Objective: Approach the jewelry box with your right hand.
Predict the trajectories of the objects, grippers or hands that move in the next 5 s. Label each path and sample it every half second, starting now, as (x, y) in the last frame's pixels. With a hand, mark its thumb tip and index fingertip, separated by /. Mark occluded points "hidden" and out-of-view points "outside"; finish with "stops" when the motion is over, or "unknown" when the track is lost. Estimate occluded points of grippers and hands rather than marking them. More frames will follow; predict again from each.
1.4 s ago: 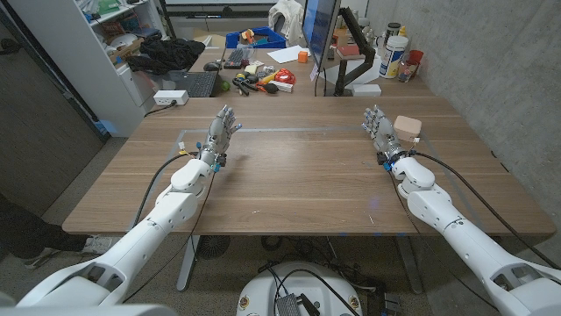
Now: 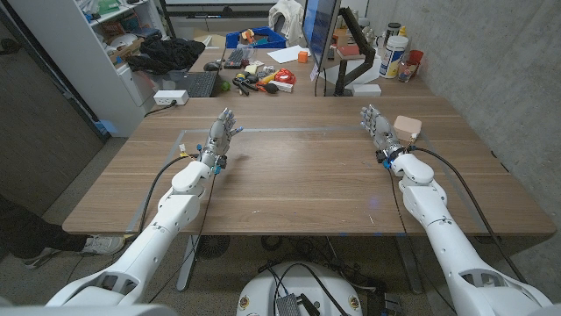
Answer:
right robot hand: (361, 124)/(364, 108) (364, 118)/(364, 104) (367, 113)/(365, 99) (370, 107)/(367, 94) (374, 100)/(369, 88) (379, 96)/(372, 84) (382, 94)/(376, 81) (384, 91)/(379, 80) (386, 88)/(381, 78) (387, 85)/(382, 76) (387, 83)/(384, 74)

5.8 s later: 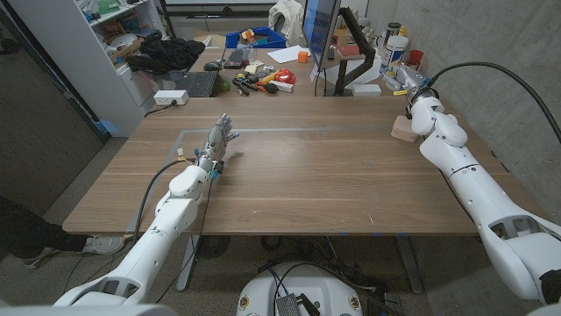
right robot hand: (387, 82)/(386, 73) (387, 82)/(388, 73) (387, 83)/(391, 75) (388, 86)/(391, 77) (388, 88)/(392, 80) (389, 90)/(392, 83) (389, 92)/(393, 86) (390, 95)/(394, 89) (391, 98)/(395, 93) (391, 101)/(396, 96) (392, 104)/(396, 99)

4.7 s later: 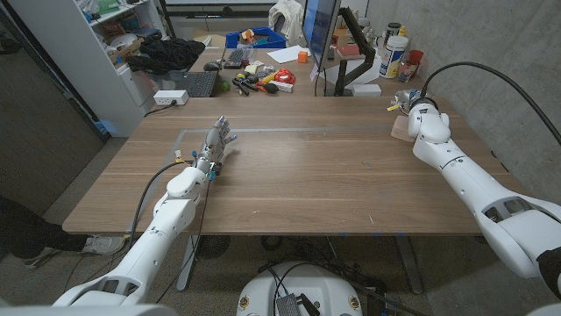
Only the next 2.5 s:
right robot hand: (392, 102)/(396, 97) (392, 105)/(396, 100) (391, 107)/(396, 102) (390, 108)/(395, 105) (388, 110)/(394, 108) (387, 111)/(394, 110)

